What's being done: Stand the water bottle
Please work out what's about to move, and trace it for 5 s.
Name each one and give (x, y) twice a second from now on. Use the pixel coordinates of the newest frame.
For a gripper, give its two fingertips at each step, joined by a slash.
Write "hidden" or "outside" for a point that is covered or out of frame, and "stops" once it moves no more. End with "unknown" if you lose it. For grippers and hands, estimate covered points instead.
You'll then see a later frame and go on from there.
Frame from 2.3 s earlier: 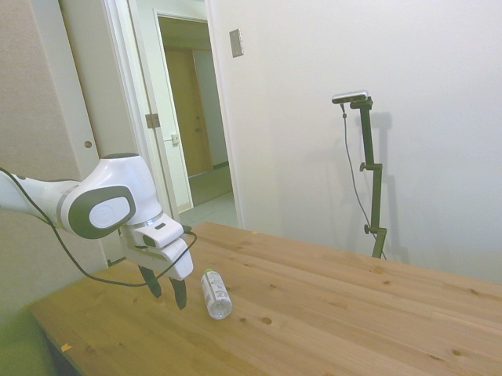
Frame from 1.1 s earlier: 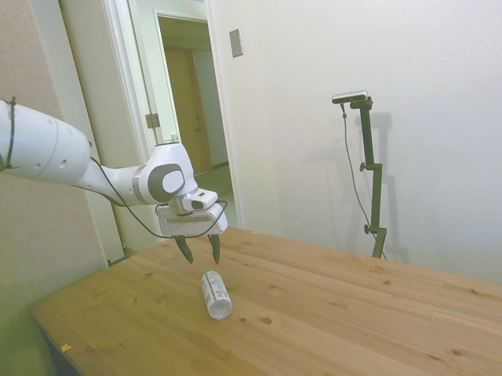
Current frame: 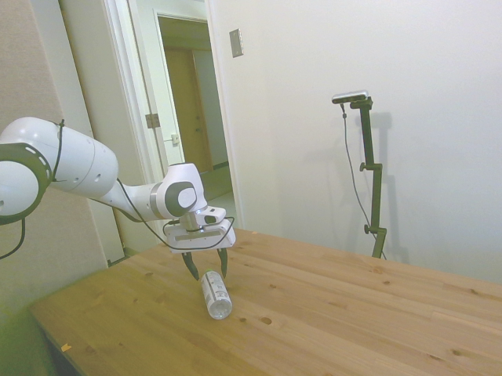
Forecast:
white water bottle with green cap: (216, 295) (216, 295) (213, 294) (209, 294) (234, 272) (266, 244) (297, 216) (319, 208) (339, 203) (350, 208) (343, 232)
gripper: (223, 272)/(199, 275) (224, 275)/(200, 277) (224, 276)/(206, 278) (222, 275)/(216, 276) (228, 233)/(222, 232) (264, 200)/(259, 199) (304, 178)/(299, 177) (344, 169)/(340, 167) (340, 157)/(337, 155) (358, 178)/(354, 175) (344, 204)/(340, 201)

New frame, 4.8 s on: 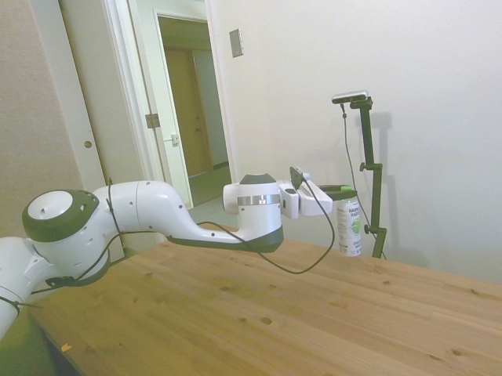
white water bottle with green cap: (348, 222) (343, 242) (344, 251) (346, 254) (347, 257) (347, 258) (345, 258) (345, 259) stops
gripper: (350, 193)/(346, 190) (345, 218)/(341, 215) (345, 222)/(341, 218) (346, 224)/(340, 218) (349, 226)/(337, 214) (346, 227)/(334, 216) (345, 228)/(333, 217) (343, 226)/(330, 214) (333, 222)/(321, 208) (303, 215)/(291, 203) (277, 217)/(265, 204)

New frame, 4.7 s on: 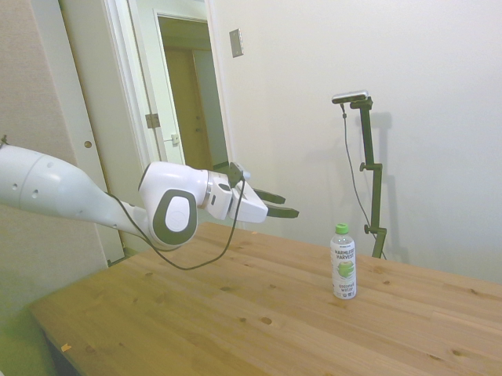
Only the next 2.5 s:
gripper: (293, 215)/(281, 202) (268, 221)/(255, 208) (254, 235)/(239, 222) (239, 241)/(219, 227) (232, 248)/(208, 234) (231, 255)/(208, 241)

